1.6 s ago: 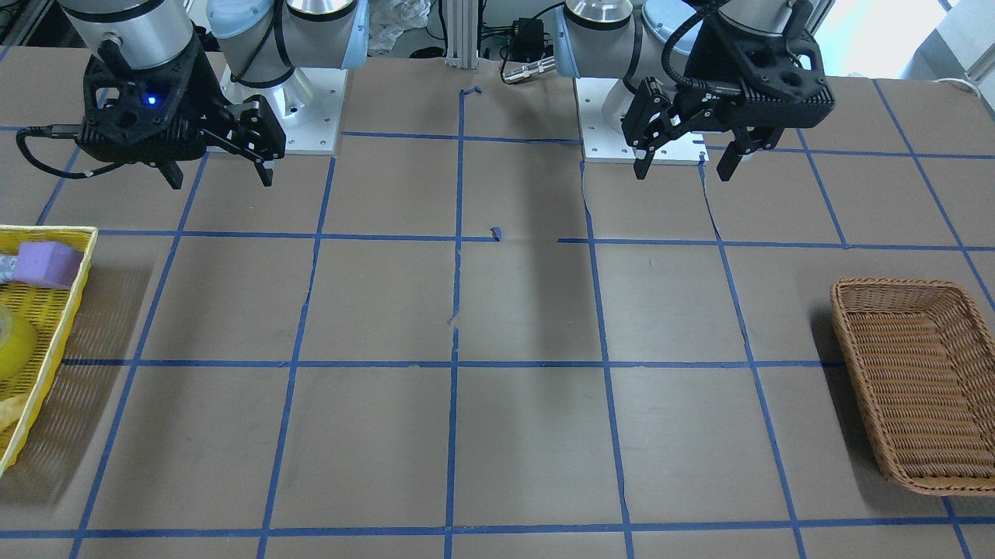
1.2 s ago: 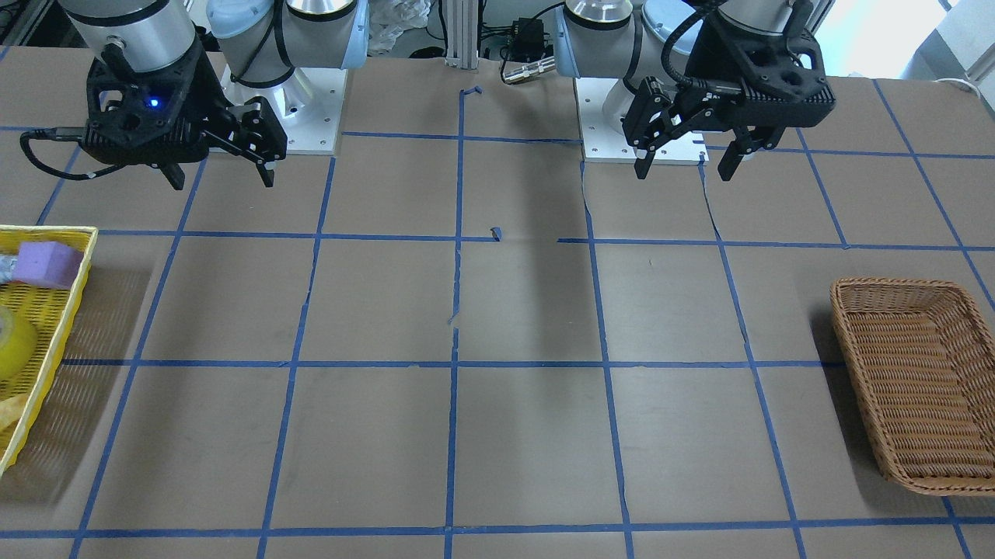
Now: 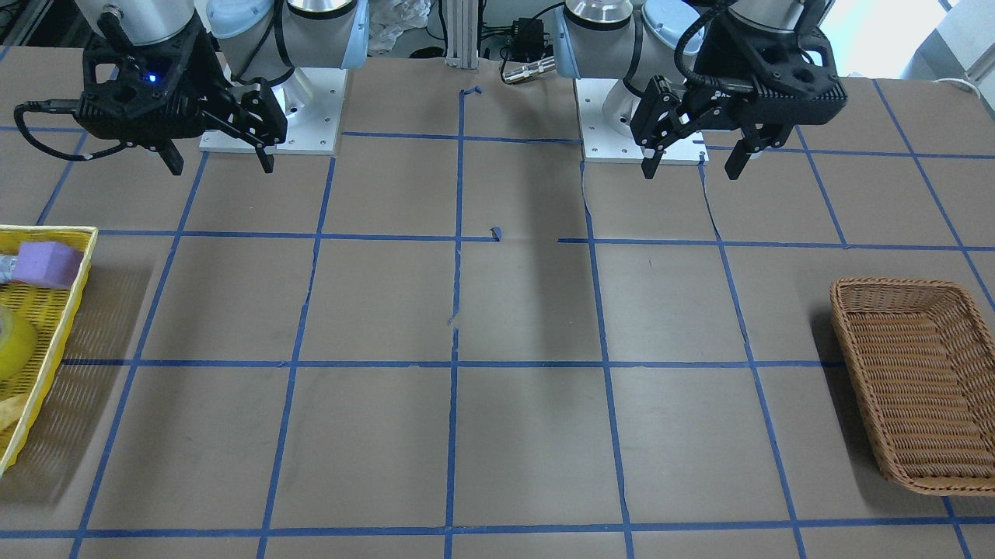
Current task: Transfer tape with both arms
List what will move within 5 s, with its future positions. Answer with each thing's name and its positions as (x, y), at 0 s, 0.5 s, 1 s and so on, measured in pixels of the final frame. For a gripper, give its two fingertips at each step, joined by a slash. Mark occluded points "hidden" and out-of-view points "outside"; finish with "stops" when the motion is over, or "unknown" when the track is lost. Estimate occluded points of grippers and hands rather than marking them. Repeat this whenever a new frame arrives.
yellow tape roll: (2, 343) (2, 343) (2, 343) (2, 343) (2, 343) (2, 343) (2, 343) (2, 342) (1, 323) (9, 314) (191, 356)
robot's right gripper: (267, 169)/(184, 170) (268, 169)/(185, 171) (258, 182)/(176, 183) (115, 254)/(36, 246) (25, 329)/outside (3, 358)/outside (10, 356)/outside (14, 356)/outside outside (16, 322)/(0, 318) (231, 338)/(217, 332)

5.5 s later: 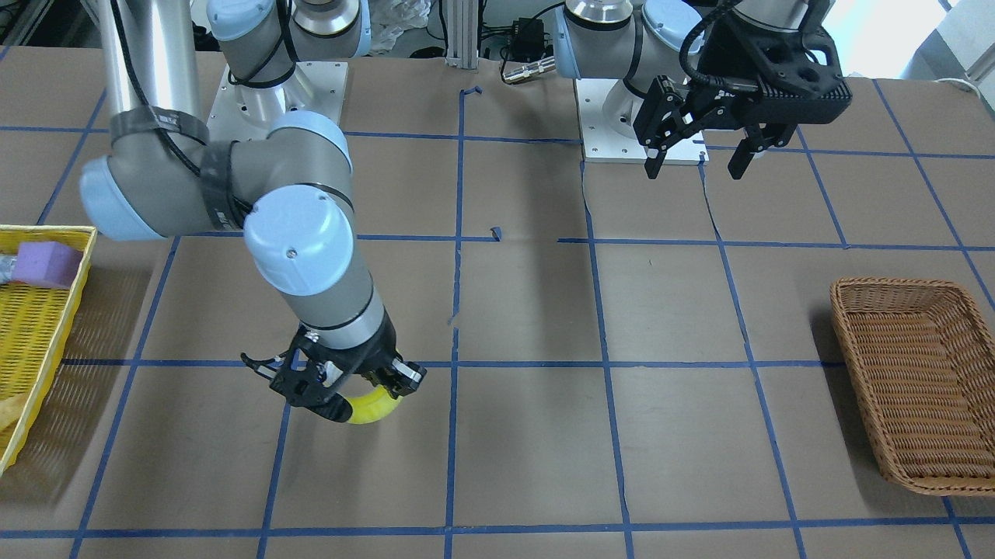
yellow tape roll: (367, 396) (414, 419) (449, 435) (453, 432) (456, 428) (459, 425) (459, 425) (454, 430) (566, 415) (710, 393) (854, 372)
robot's left gripper: (729, 176)/(653, 176) (734, 177)/(658, 177) (735, 177)/(659, 177) (705, 204)/(638, 212) (610, 271)/(567, 301) (531, 342)/(500, 384) (486, 383)/(459, 423) (472, 401)/(464, 411) (557, 427)/(545, 435) (745, 413)/(731, 415) (903, 380)/(888, 377)
robot's right gripper: (390, 389)/(377, 382) (455, 425)/(443, 418) (480, 435)/(467, 428) (495, 427)/(448, 409) (380, 370)/(313, 359) (304, 267)/(230, 261) (299, 240)/(225, 237) (289, 225)/(212, 224) (287, 212)/(209, 212) stops

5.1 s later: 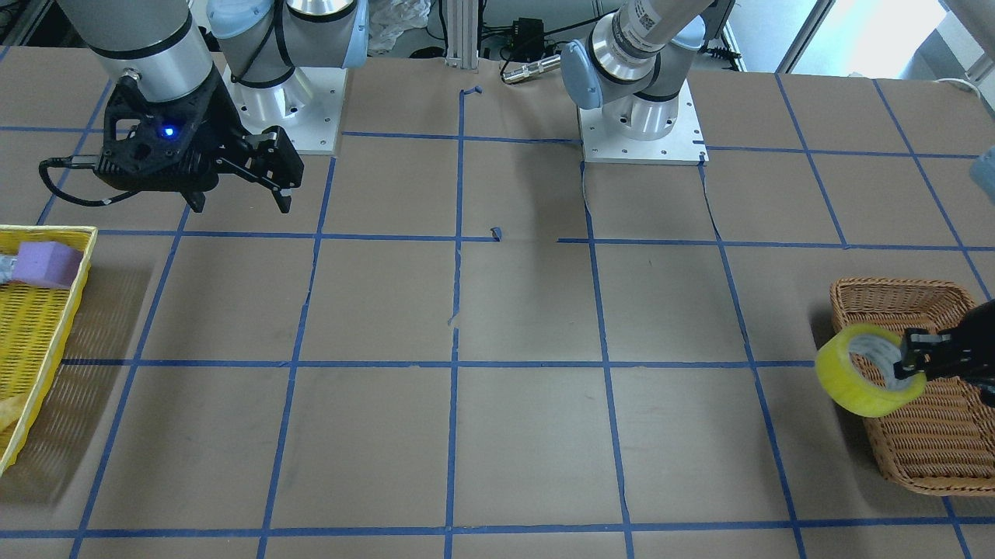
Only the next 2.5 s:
yellow tape roll: (869, 370) (890, 375) (910, 380) (928, 385) stops
robot's left gripper: (915, 377)/(900, 374) (981, 363)/(966, 358) (985, 362)/(961, 354) outside/(947, 328) (911, 311)/(833, 307) (762, 239)/(682, 246)

